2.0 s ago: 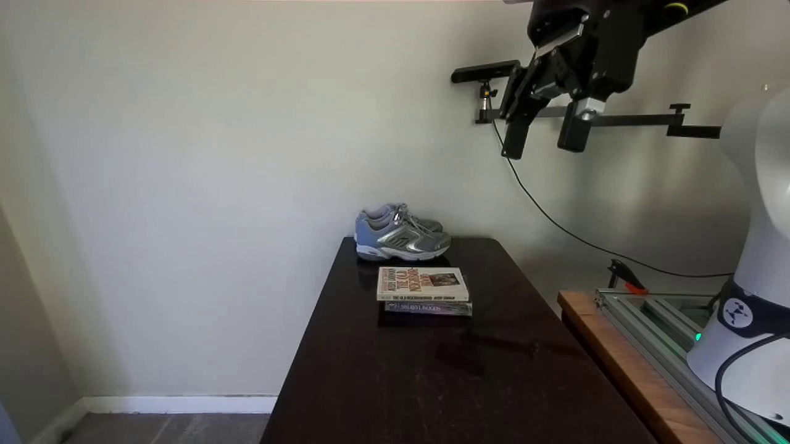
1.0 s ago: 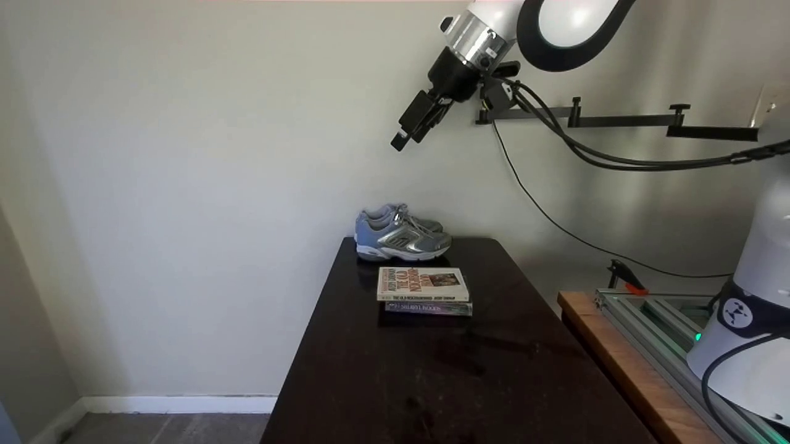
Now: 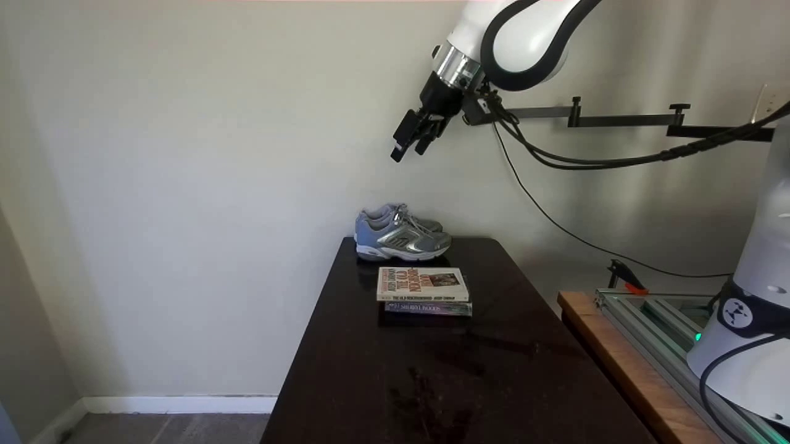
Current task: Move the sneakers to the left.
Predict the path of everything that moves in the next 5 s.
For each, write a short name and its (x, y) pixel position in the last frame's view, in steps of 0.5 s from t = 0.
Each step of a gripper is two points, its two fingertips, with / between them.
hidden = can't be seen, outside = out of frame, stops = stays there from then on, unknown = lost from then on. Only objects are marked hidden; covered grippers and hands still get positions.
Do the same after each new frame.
gripper: (417, 153)/(396, 159) (404, 178)/(385, 189) (397, 191)/(382, 204) (394, 200)/(381, 214) (386, 212)/(374, 226) (382, 220)/(371, 234) (381, 224)/(371, 238) (381, 231)/(373, 243) (378, 235)/(376, 238) (375, 236)/(374, 237) (372, 218)/(371, 220)

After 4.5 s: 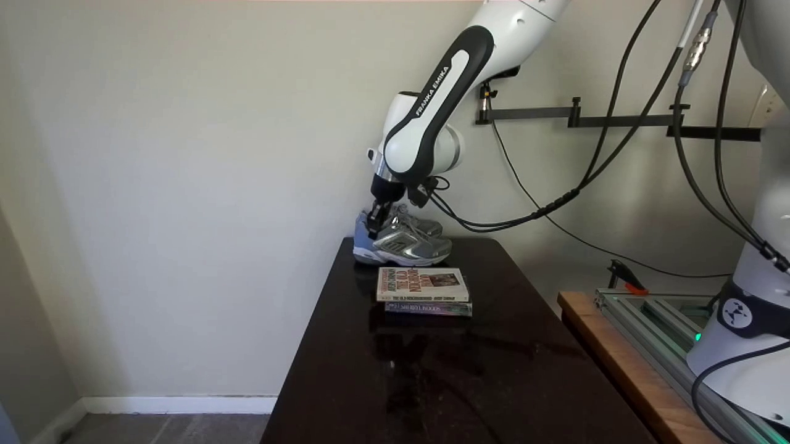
blue and silver sneaker: (400, 243) (396, 230) (404, 224) (412, 223) (419, 233) (427, 253) (428, 269) (427, 286) (422, 314) (420, 322) (420, 322)
gripper: (374, 236)/(373, 237) (372, 217)/(371, 218) (377, 206)/(376, 208) (383, 208)/(381, 209) (386, 219)/(385, 221) (391, 240)/(390, 242) (389, 255)/(388, 257) (386, 270)/(385, 273) (390, 278)/(385, 288) (393, 265)/(380, 292) (385, 233)/(365, 259)

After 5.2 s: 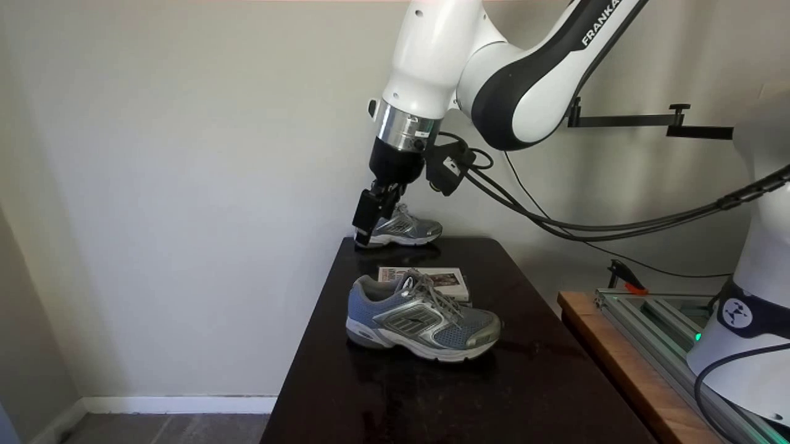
gripper: (384, 218)/(362, 241) (387, 196)/(365, 214) (389, 183)/(370, 199) (389, 181)/(372, 197) (388, 181)/(371, 195) (387, 182)/(372, 195) (396, 186)/(382, 200) (394, 187)/(381, 202) (386, 191)/(377, 205) (386, 199)/(378, 214) (380, 207)/(372, 223)

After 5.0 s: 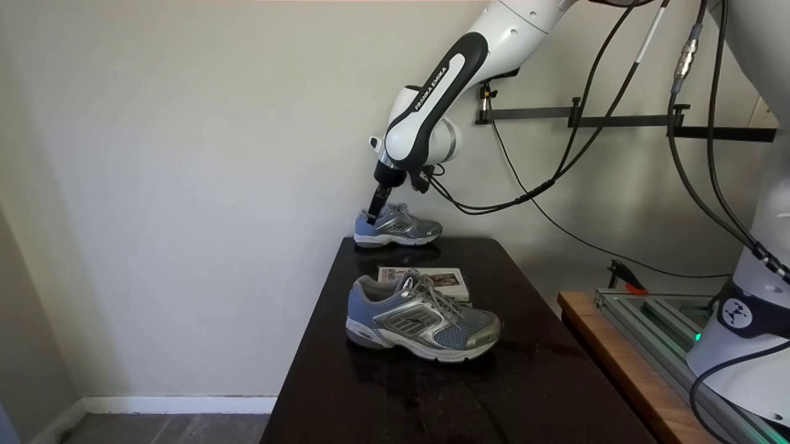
blue and silver sneaker: (396, 228) (396, 228) (396, 228) (397, 231) (405, 235) (416, 238) (427, 239) (435, 245) (434, 249) (431, 252) (428, 255)
gripper: (380, 207)/(372, 223) (376, 214)/(368, 231) (374, 222)/(369, 235) (374, 227)/(372, 231) (379, 230)/(378, 232) (386, 228)/(385, 230) (396, 231)/(395, 233) (403, 238)/(402, 240) (403, 237)/(402, 239) (401, 231)/(397, 238) (404, 223)/(391, 240)

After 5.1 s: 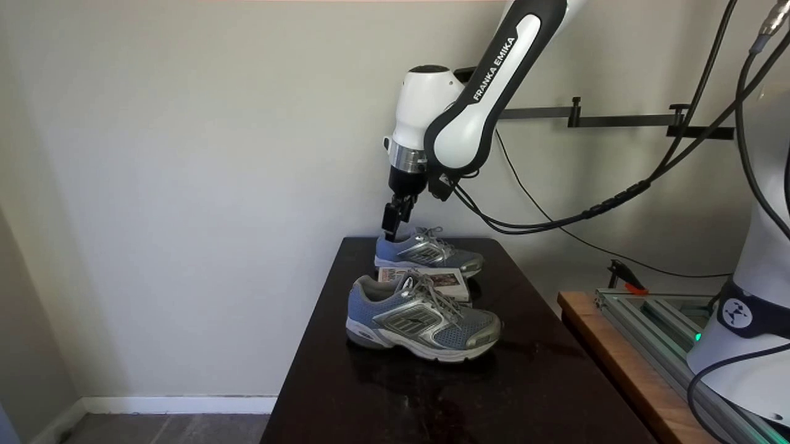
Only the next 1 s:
gripper: (404, 221)/(390, 239) (413, 208)/(399, 226) (429, 199)/(419, 212)

